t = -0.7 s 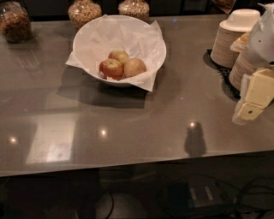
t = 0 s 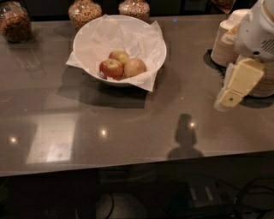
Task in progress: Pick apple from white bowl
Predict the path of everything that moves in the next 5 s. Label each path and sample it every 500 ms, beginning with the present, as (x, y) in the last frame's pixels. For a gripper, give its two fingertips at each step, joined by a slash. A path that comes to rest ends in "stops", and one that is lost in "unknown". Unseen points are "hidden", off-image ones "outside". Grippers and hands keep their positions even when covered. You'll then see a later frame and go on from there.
robot gripper with cream fingers: (222, 109)/(217, 104) (203, 96)/(200, 91) (185, 83)/(182, 78) (170, 75)/(168, 70) (162, 76)/(160, 71) (153, 77)/(152, 71) (146, 73)/(145, 67) (140, 68)/(139, 63) (137, 68)/(137, 63) (134, 71)/(134, 65) (132, 72)/(132, 66)

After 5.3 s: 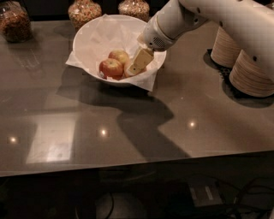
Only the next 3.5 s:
pale yellow-red apple: (135, 68) (135, 68) (135, 68) (135, 68) (135, 68) (135, 68) (135, 68) (134, 62)
robot gripper with cream fingers: (130, 73)/(131, 66) (130, 75)/(130, 67) (129, 77)/(130, 67) (128, 78)/(130, 67) (128, 81)/(131, 66) (128, 81)/(130, 66) (129, 80)/(130, 65) (131, 76)/(130, 60)

